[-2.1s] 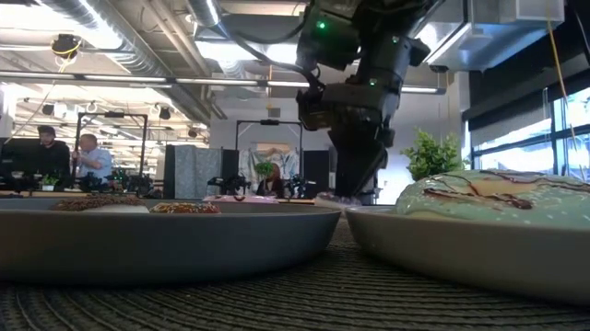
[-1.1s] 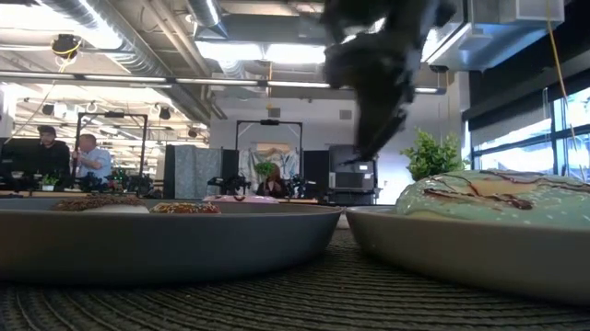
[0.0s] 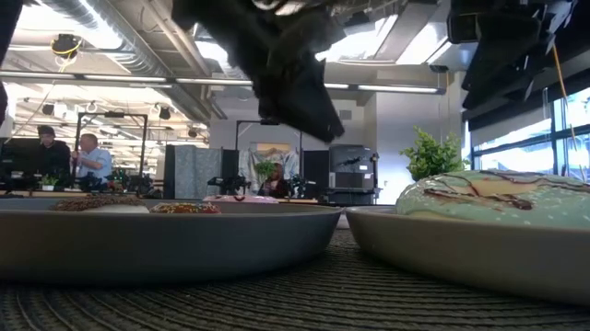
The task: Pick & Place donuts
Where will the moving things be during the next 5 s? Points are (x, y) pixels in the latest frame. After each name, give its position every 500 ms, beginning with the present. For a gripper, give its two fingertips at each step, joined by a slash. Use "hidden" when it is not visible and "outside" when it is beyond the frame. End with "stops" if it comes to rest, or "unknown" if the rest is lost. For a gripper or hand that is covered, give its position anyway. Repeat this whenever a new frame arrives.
purple sprinkled donut: (339, 218) (339, 218) (344, 200) (318, 184) (270, 175) (222, 167) (209, 178) (203, 194) (198, 210) (197, 224) (194, 224)
robot's left gripper: (334, 136)/(343, 130) (327, 205)/(337, 204) (329, 213)/(331, 213) (340, 114)/(340, 114) (255, 110)/(255, 110) (216, 163)/(216, 163) (229, 192)/(229, 192) (221, 202)/(219, 202) (219, 203)/(217, 203) (214, 206)/(205, 209) (230, 146)/(225, 144)
robot's right gripper: (464, 91)/(466, 107) (462, 92)/(463, 108) (461, 91)/(463, 107) (462, 91)/(463, 107) (444, 92)/(447, 105) (437, 87)/(441, 101) stops

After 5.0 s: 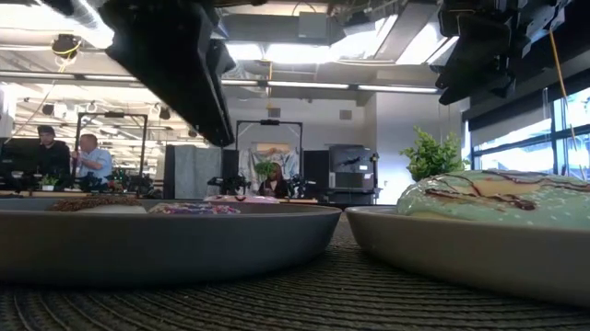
pink donut with chocolate drizzle: (241, 210) (241, 210) (241, 210) (241, 210) (239, 210) (247, 198) (296, 137) (346, 77) (351, 42) (354, 40) (360, 30)
robot's left gripper: (230, 146)/(225, 144) (249, 124)/(249, 119) (251, 157)/(269, 148) (239, 168)/(260, 162) (227, 198)/(244, 197) (229, 212)/(238, 212) (272, 174)/(273, 174) (335, 67)/(336, 67) (340, 27)/(341, 26) (352, 21)/(353, 21) (367, 1)/outside
robot's right gripper: (438, 87)/(441, 101) (439, 89)/(442, 102) (439, 89)/(442, 102) (437, 87)/(440, 100) (438, 87)/(440, 100) (438, 88)/(441, 101) (433, 77)/(434, 92) (396, 14)/(394, 43) (381, 6)/(383, 30) (370, 26)/(375, 43) (371, 30)/(374, 39)

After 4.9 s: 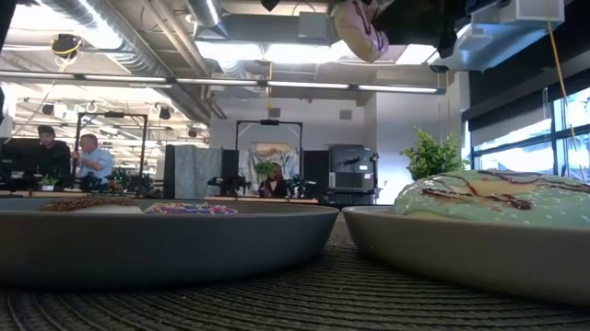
pink donut with chocolate drizzle: (360, 29) (360, 30) (423, 11) hidden (532, 85) (524, 121) (522, 146) (530, 149) (529, 148) (525, 150) (525, 150)
robot's left gripper: (367, 1)/outside (366, 2)/outside outside (292, 8)/outside (290, 10)/outside (289, 7)/outside (289, 3)/outside (289, 3)/outside (272, 16)/(283, 8) (248, 13)/(256, 4) outside
robot's right gripper: (371, 29)/(375, 40) (372, 34)/(373, 35) (384, 25)/(384, 27) outside (517, 22)/(511, 30) (508, 145)/(504, 148) (503, 153)/(500, 156) (526, 147)/(515, 159) (531, 130)/(520, 148) (483, 1)/(478, 24) outside

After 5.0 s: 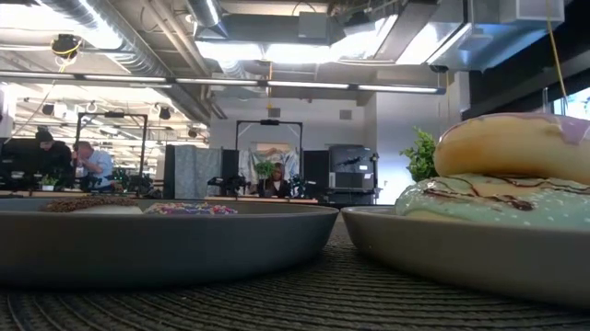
robot's left gripper: outside outside (163, 9)/outside (150, 24)/(135, 5) (154, 37)/(141, 18) stops
robot's right gripper: outside outside outside outside outside outside/(521, 11) (473, 73)/(463, 82) (466, 80)/(458, 87) stops

